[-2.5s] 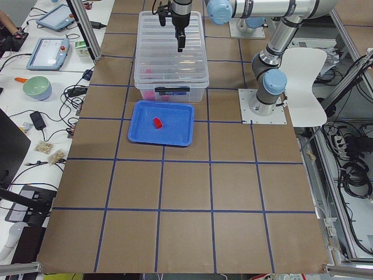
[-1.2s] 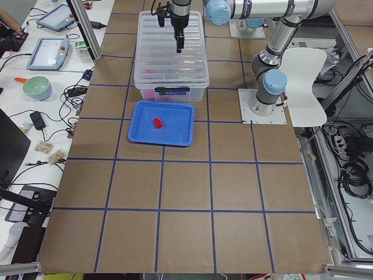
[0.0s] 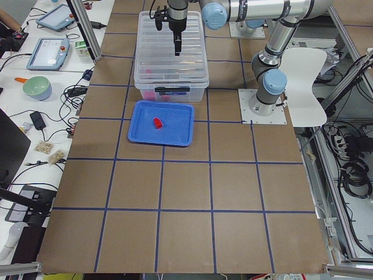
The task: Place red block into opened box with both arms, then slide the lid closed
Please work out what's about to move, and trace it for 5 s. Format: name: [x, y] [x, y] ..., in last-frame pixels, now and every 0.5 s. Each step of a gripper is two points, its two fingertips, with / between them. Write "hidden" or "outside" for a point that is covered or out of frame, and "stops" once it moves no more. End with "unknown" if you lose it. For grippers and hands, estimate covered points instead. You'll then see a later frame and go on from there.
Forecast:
red block: [157, 123] [157, 123] [157, 123] [158, 123] [158, 124] [157, 124] [153, 123] [149, 123] [148, 111] [151, 89] [154, 70]
clear plastic lid: [171, 47] [171, 47] [171, 46] [171, 44] [171, 35] [171, 29] [171, 27] [171, 25] stops
robot's left gripper: [177, 55]/[176, 42] [167, 68]/[168, 54] [162, 100]/[164, 85] [159, 120]/[165, 105] [158, 129]/[165, 115] [156, 128]/[163, 115] [155, 129]/[162, 117] [155, 126]/[159, 121] [147, 124]/[150, 119] [148, 101]/[151, 96] [159, 70]/[160, 65]
robot's right gripper: [172, 10]/[172, 3] [170, 13]/[170, 6] [169, 16]/[170, 9] [169, 14]/[169, 6] [169, 8]/outside [169, 3]/outside outside outside outside outside outside

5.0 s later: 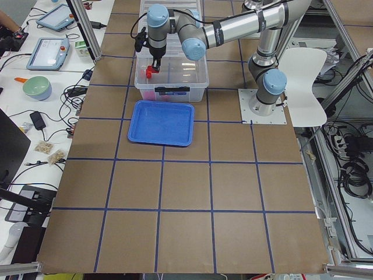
red block: [153, 69] [159, 74] [166, 79] [172, 83] stops
robot's left gripper: [158, 70]/[160, 65] [167, 74]/[168, 69] [169, 79]/[170, 74] [166, 81]/[168, 68] [161, 68]/[163, 55] [163, 55]/[167, 43] [164, 52]/[166, 39] [170, 54]/[171, 41] [173, 55]/[173, 42] [172, 50]/[173, 37] [173, 47]/[174, 34]
robot's right gripper: outside outside outside outside outside outside outside outside outside outside [176, 2]/outside

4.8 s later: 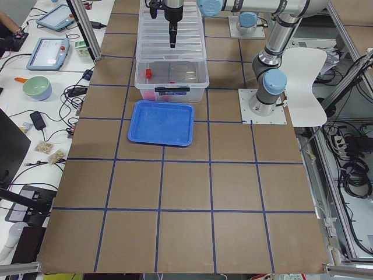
clear plastic lid: [171, 28] [171, 35] [171, 42] [171, 44] stops
robot's right gripper: [176, 0]/outside [175, 6]/outside [175, 11]/[175, 3] [175, 13]/[176, 5] [173, 9]/[174, 1] outside outside outside outside stops

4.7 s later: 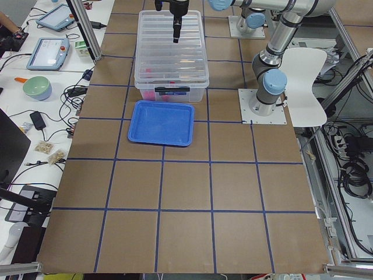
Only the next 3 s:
robot's left gripper: [176, 43]/[177, 30] [176, 43]/[177, 30] [174, 45]/[175, 31] [172, 50]/[173, 38] [171, 52]/[171, 39] [171, 50]/[172, 38] [175, 53]/[175, 41]

